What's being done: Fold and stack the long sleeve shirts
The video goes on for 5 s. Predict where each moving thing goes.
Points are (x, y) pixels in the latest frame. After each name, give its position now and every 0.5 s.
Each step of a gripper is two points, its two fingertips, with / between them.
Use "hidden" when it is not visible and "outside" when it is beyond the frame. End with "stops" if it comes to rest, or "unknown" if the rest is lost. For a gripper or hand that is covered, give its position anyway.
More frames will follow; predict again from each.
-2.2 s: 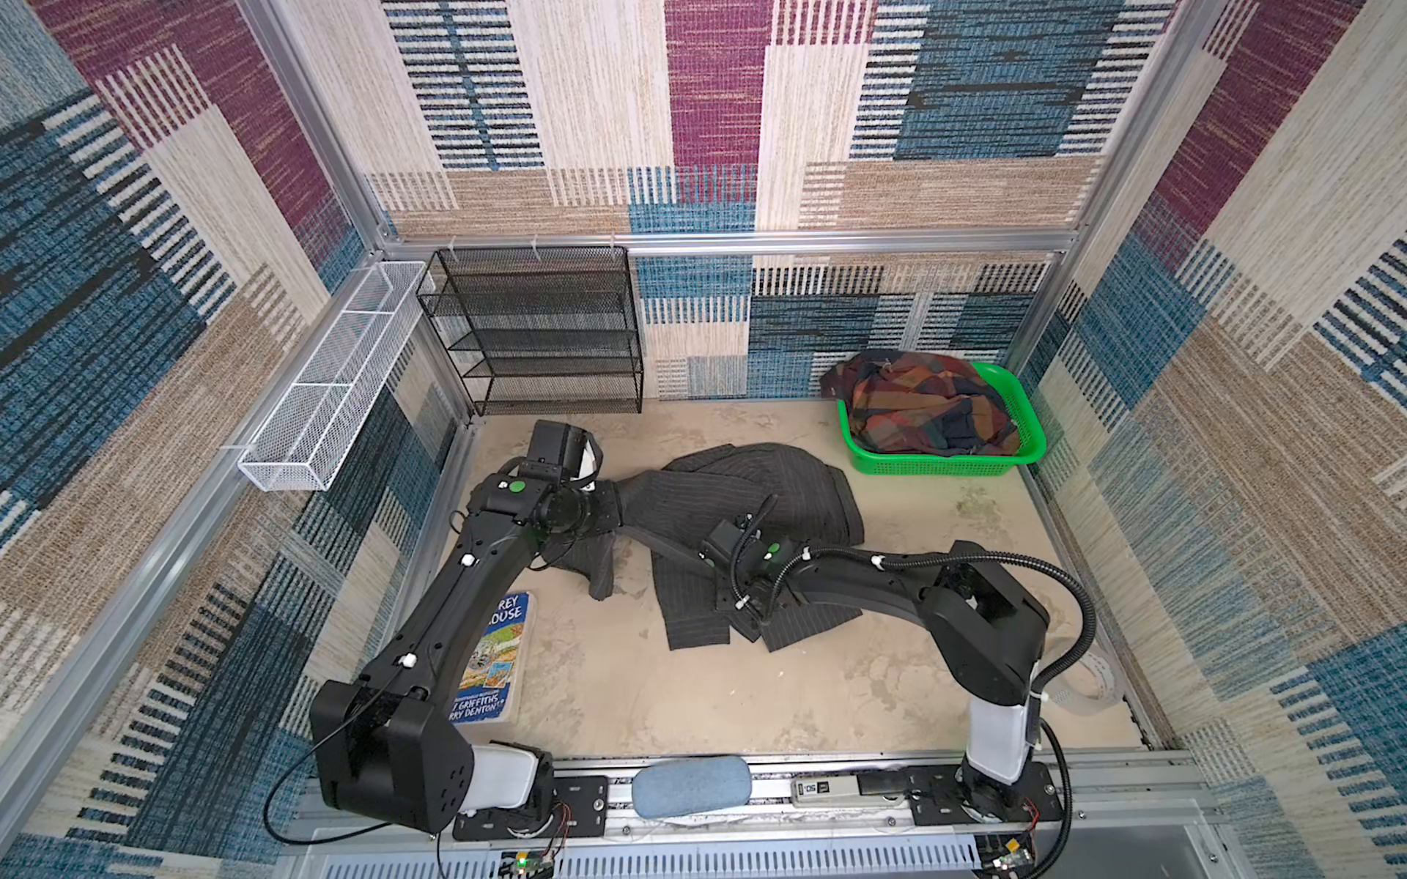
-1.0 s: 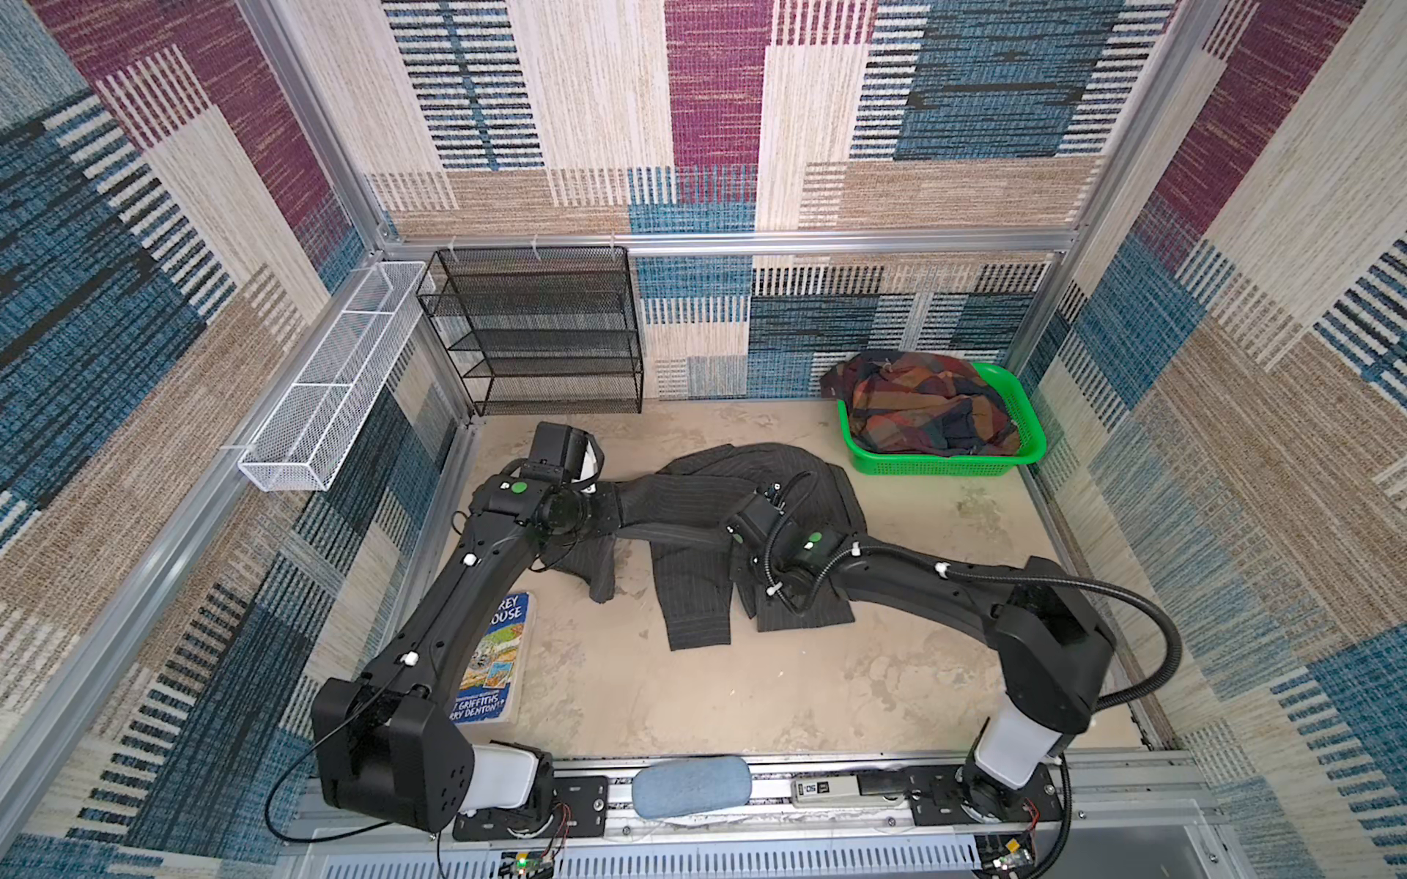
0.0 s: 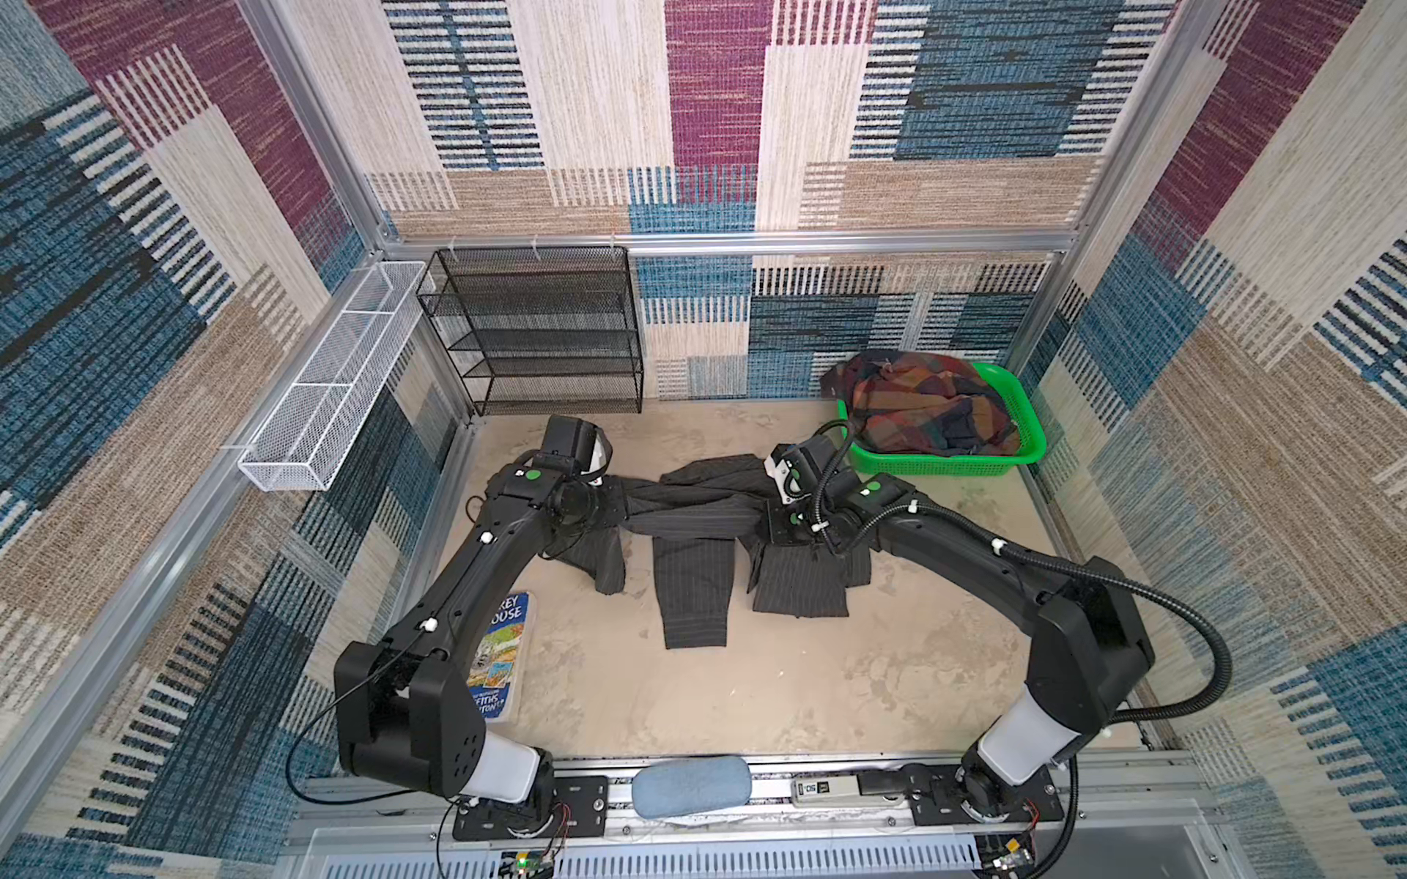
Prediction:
right gripper: (761, 523)/(765, 512) (732, 563)/(743, 545) (675, 590)/(682, 569) (660, 593)/(666, 576) (725, 576)/(731, 562) (786, 531)/(790, 520) (801, 454)/(804, 441) (789, 442)/(794, 423) (817, 566)/(823, 540) (820, 600)/(825, 581) (843, 583)/(845, 571)

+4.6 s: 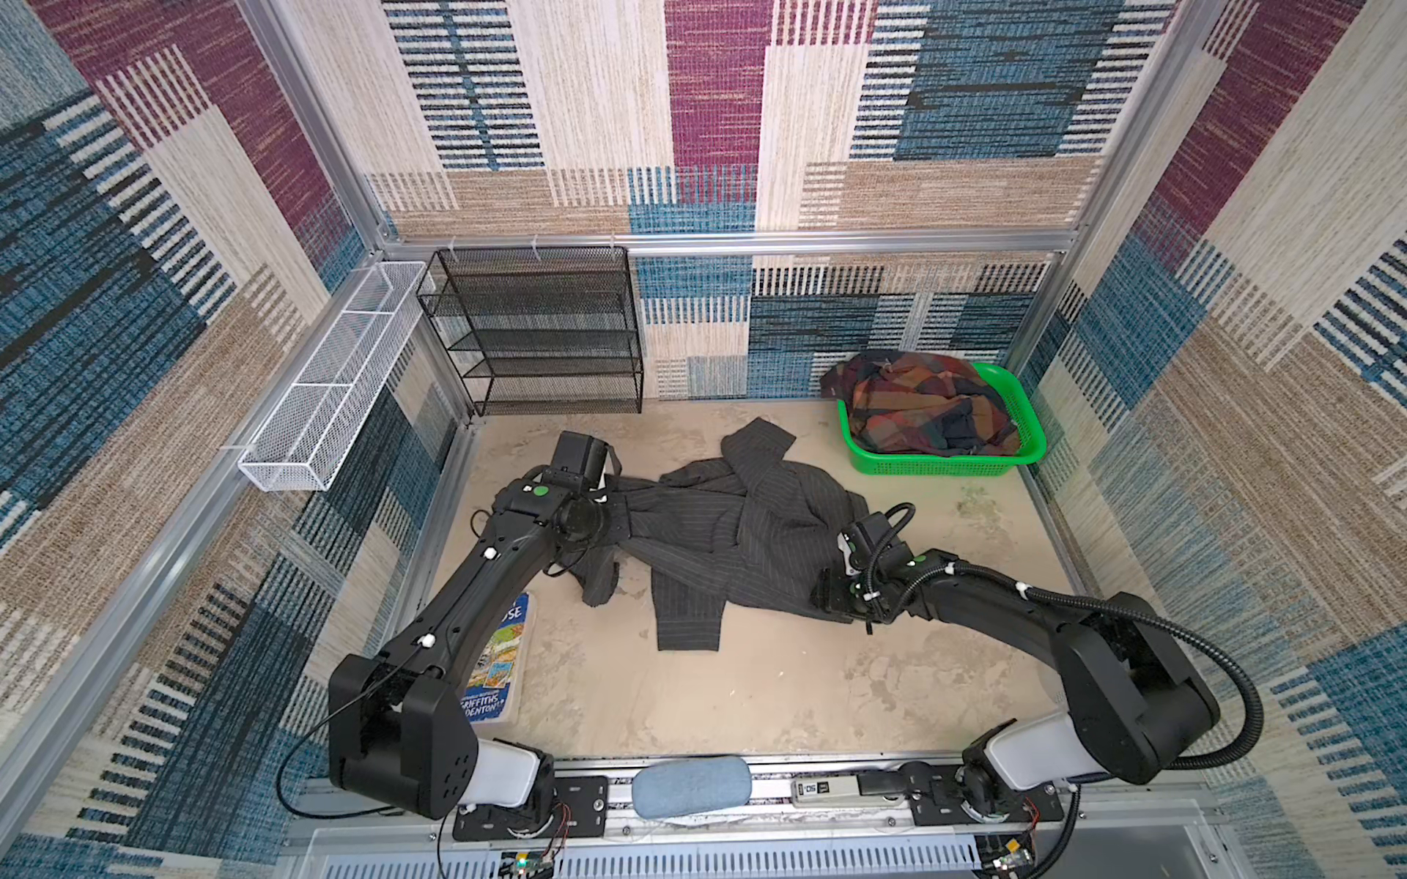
dark grey striped shirt: (725, 532) (721, 530) (718, 535) (718, 543) (717, 545) (717, 544) (709, 526) (696, 461) (696, 415) (701, 454) (699, 501)
left gripper: (602, 532)/(609, 525) (605, 534)/(611, 527) (594, 583)/(601, 574) (570, 634)/(590, 600) (548, 646)/(572, 604) (543, 629)/(563, 596) (539, 540)/(549, 524) (508, 387)/(514, 379) (476, 311)/(482, 303) (487, 349)/(491, 341) (508, 417)/(512, 409)
right gripper: (820, 602)/(824, 585) (846, 580)/(849, 569) (855, 561)/(857, 550) (874, 551)/(876, 540) (879, 551)/(882, 540) (878, 550)/(881, 539) (868, 488)/(870, 477) (854, 351)/(857, 340) (863, 277)/(865, 266) (881, 333)/(883, 322) (866, 403)/(868, 392)

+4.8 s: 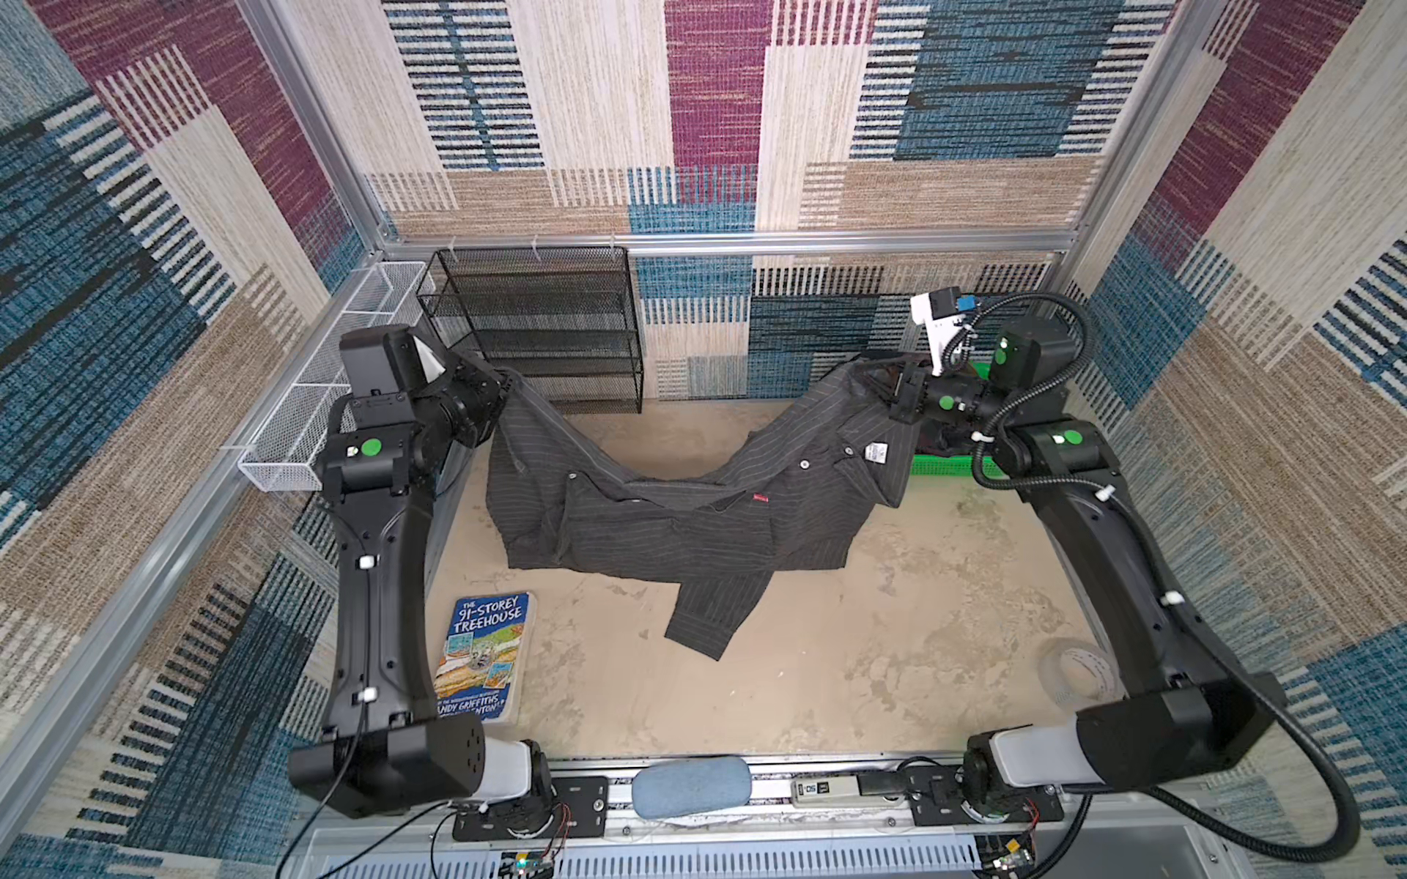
dark grey striped shirt: (697, 501) (702, 502) (707, 503) (712, 527) (714, 541) (712, 533) stops
left gripper: (501, 393)/(506, 385) (520, 465)/(524, 456) (539, 537)/(542, 528) (532, 575)/(534, 567) (518, 578)/(520, 569) (509, 547)/(511, 538) (507, 530)/(509, 521) (506, 530)/(512, 517) (514, 527)/(526, 508) (523, 526)/(538, 508) (536, 547)/(560, 524)
right gripper: (866, 382)/(868, 371) (866, 443)/(868, 432) (866, 504)/(868, 493) (877, 549)/(880, 538) (889, 557)/(891, 546) (892, 527)/(894, 516) (889, 515)/(891, 504) (885, 518)/(888, 506) (874, 519)/(880, 501) (860, 521)/(870, 501) (855, 553)/(866, 529)

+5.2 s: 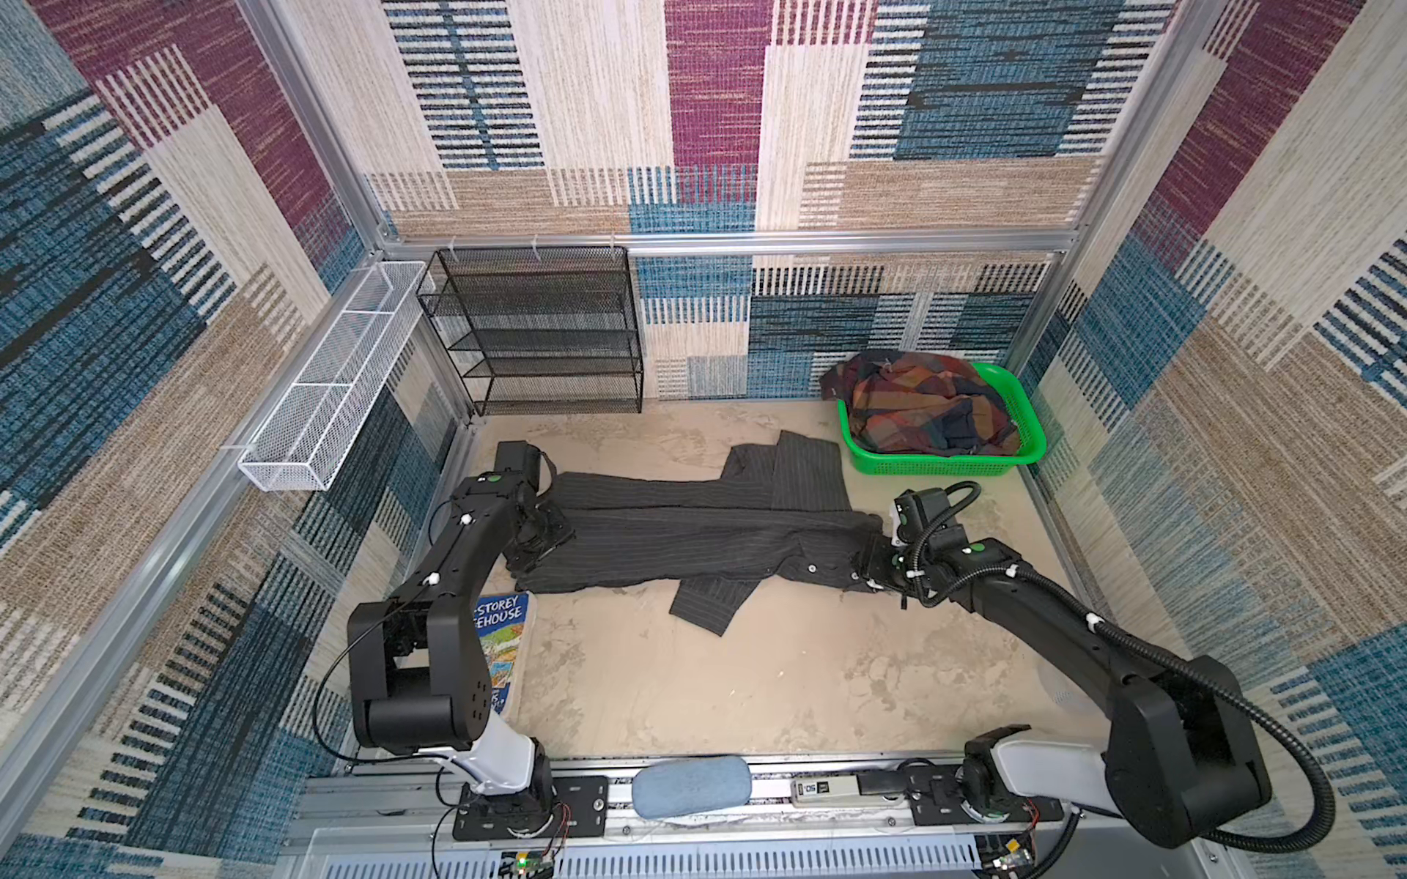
dark grey striped shirt: (717, 530) (717, 530) (717, 530) (717, 530) (717, 530) (719, 527) (724, 518) (730, 500) (724, 509) (721, 531) (721, 546)
left gripper: (543, 558)/(572, 532) (548, 510)/(576, 489) (551, 504)/(575, 487) (545, 504)/(563, 490) (547, 497)/(567, 483) (551, 488)/(566, 475) (552, 475)/(564, 460) (542, 482)/(557, 463) (533, 543)/(543, 528) (513, 583)/(526, 563) (525, 568)/(549, 541)
right gripper: (855, 571)/(866, 545) (857, 504)/(868, 482) (857, 516)/(867, 494) (852, 523)/(861, 501) (846, 519)/(857, 499) (853, 509)/(860, 494) (857, 486)/(862, 475) (862, 465)/(866, 454) (873, 522)/(877, 511) (884, 554)/(890, 537) (863, 533)/(872, 511)

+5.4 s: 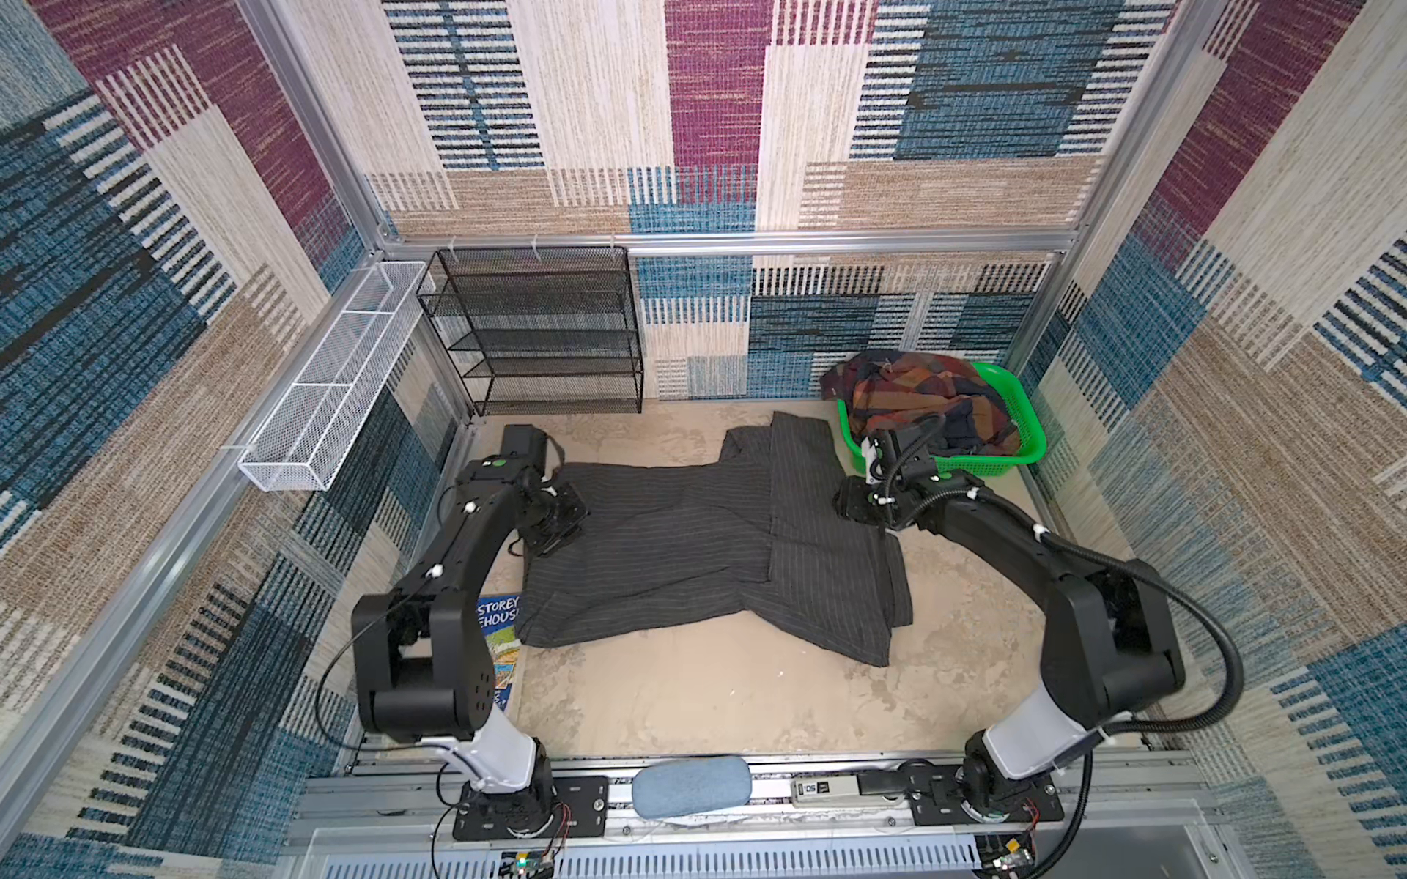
dark grey striped shirt: (721, 547) (721, 547) (721, 547) (728, 536) (728, 520) (724, 529) (723, 532) (732, 533) (754, 541) stops
left gripper: (554, 547)/(585, 519) (620, 545)/(651, 521) (620, 547)/(655, 523) (622, 547)/(657, 523) (624, 545)/(661, 525) (601, 543)/(641, 525) (566, 557)/(604, 535) (544, 603)/(582, 567) (553, 618)/(591, 582) (561, 653)/(600, 615) (561, 661)/(600, 622)
right gripper: (833, 510)/(844, 488) (800, 461)/(809, 446) (800, 468)/(809, 455) (816, 400)/(822, 389) (803, 371)/(809, 360) (788, 422)/(798, 401) (789, 498)/(800, 478) (821, 548)/(834, 530) (845, 547)/(856, 529) stops

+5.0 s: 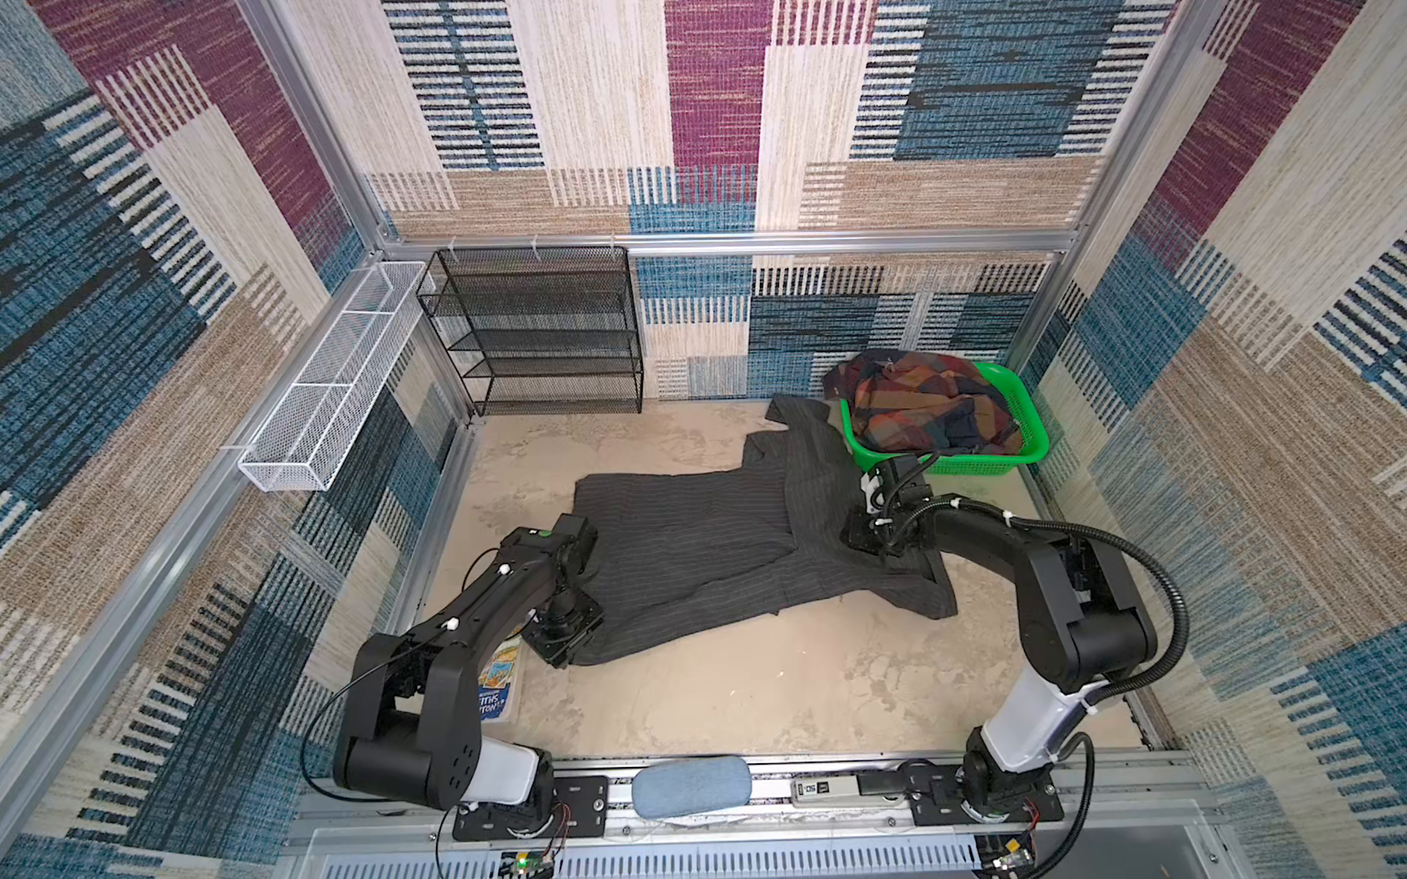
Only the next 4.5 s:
left gripper: (561, 661)/(600, 622) (558, 657)/(589, 626) (558, 615)/(593, 584) (564, 617)/(606, 588) (567, 620)/(611, 591) (564, 609)/(608, 582) (559, 603)/(603, 573) (553, 591)/(595, 562) (555, 584)/(599, 559) (556, 574)/(600, 549)

